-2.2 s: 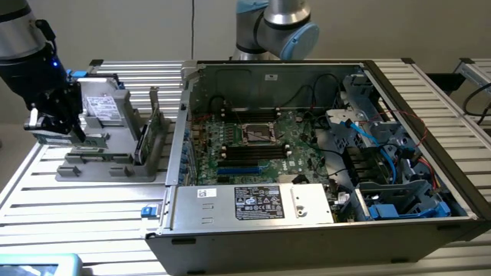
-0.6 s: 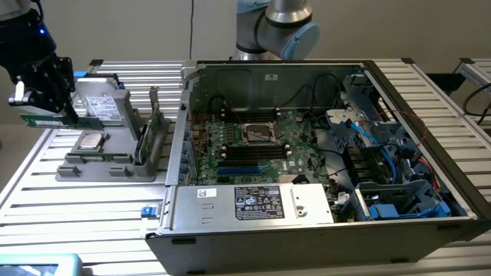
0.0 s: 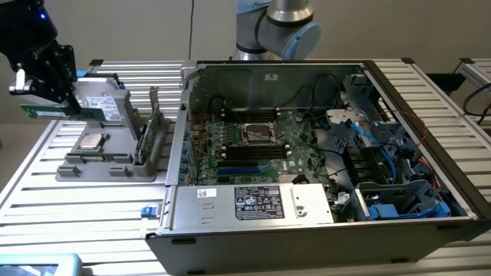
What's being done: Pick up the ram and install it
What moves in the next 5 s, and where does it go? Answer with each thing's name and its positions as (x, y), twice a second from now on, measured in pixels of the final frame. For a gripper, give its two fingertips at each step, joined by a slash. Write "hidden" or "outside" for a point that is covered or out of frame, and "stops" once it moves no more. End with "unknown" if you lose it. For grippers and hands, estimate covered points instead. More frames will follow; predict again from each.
green RAM stick: (64, 113) (66, 104) (69, 95) (76, 88) (86, 84) (100, 84) (115, 84) (132, 83) (145, 84) (159, 84) (174, 85)
gripper: (75, 111)/(74, 113) (78, 103)/(77, 104) (82, 92)/(81, 94) (88, 85)/(87, 87) (100, 84)/(100, 85) (115, 83)/(114, 85) (130, 83)/(129, 84) (144, 83)/(144, 84) (159, 83)/(159, 84) (174, 84)/(174, 85) (189, 85)/(188, 86)

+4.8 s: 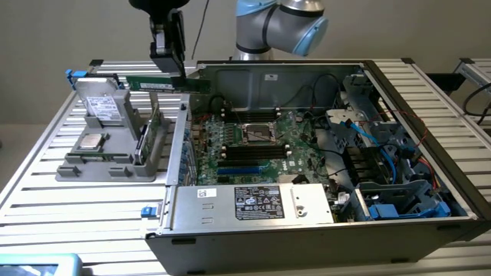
green RAM stick: (168, 84) (183, 85) (195, 85) (204, 85) (213, 84) (221, 85) (227, 85) (233, 87) (240, 87) (246, 87) (252, 86)
gripper: (183, 85)/(183, 86) (197, 85)/(197, 87) (211, 85)/(211, 87) (219, 84)/(219, 86) (226, 84)/(226, 86) (233, 84)/(234, 86) (238, 85)/(238, 86) (243, 86)/(243, 87) (250, 87)/(251, 88) (256, 86)/(257, 88) (261, 85)/(261, 87)

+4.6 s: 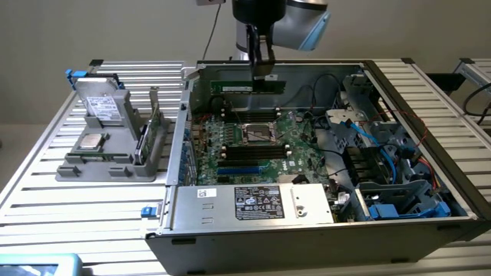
green RAM stick: (248, 87) (253, 86) (255, 85) (255, 84) (256, 84) (257, 86) (258, 88) (258, 90) (258, 92) (257, 94) (256, 96)
gripper: (257, 86)/(258, 88) (262, 85)/(262, 86) (264, 83)/(265, 84) (264, 82)/(264, 83) (266, 83)/(267, 84) (267, 85)/(267, 86) (267, 87)/(267, 88) (266, 89)/(267, 90) (268, 91)/(268, 93) stops

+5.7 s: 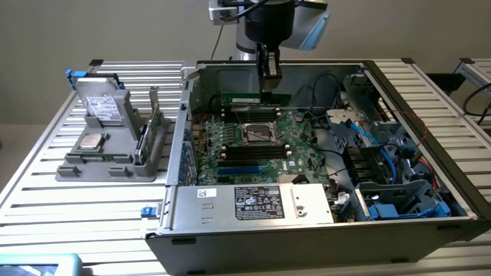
green RAM stick: (255, 100) (256, 103) (256, 107) (256, 108) (256, 110) (257, 111) (257, 113) (257, 115) (256, 117) stops
gripper: (265, 99)/(265, 100) (265, 102)/(265, 104) (265, 106)/(265, 107) (265, 107)/(265, 109) (265, 108)/(266, 110) (265, 109)/(265, 111) (265, 111)/(266, 112) (266, 113)/(266, 114) (265, 115)/(266, 117) (265, 118)/(265, 119) (265, 120)/(265, 121)

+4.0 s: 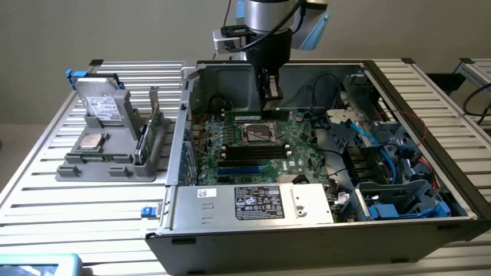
green RAM stick: (256, 117) (256, 118) (256, 120) (256, 121) (256, 123) (256, 123) (256, 125) (257, 126) (257, 128) stops
gripper: (265, 115)/(266, 117) (265, 118)/(265, 119) (265, 120)/(265, 121) (265, 121)/(265, 122) (265, 122)/(265, 123) (265, 122)/(265, 124) (264, 123)/(265, 125) (265, 125)/(265, 126) (266, 126)/(266, 127) stops

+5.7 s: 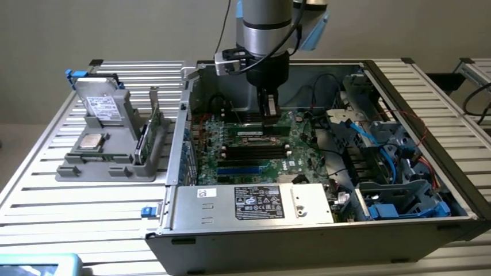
green RAM stick: (259, 132) (257, 134) (257, 135) (257, 136) (257, 138) (257, 139) stops

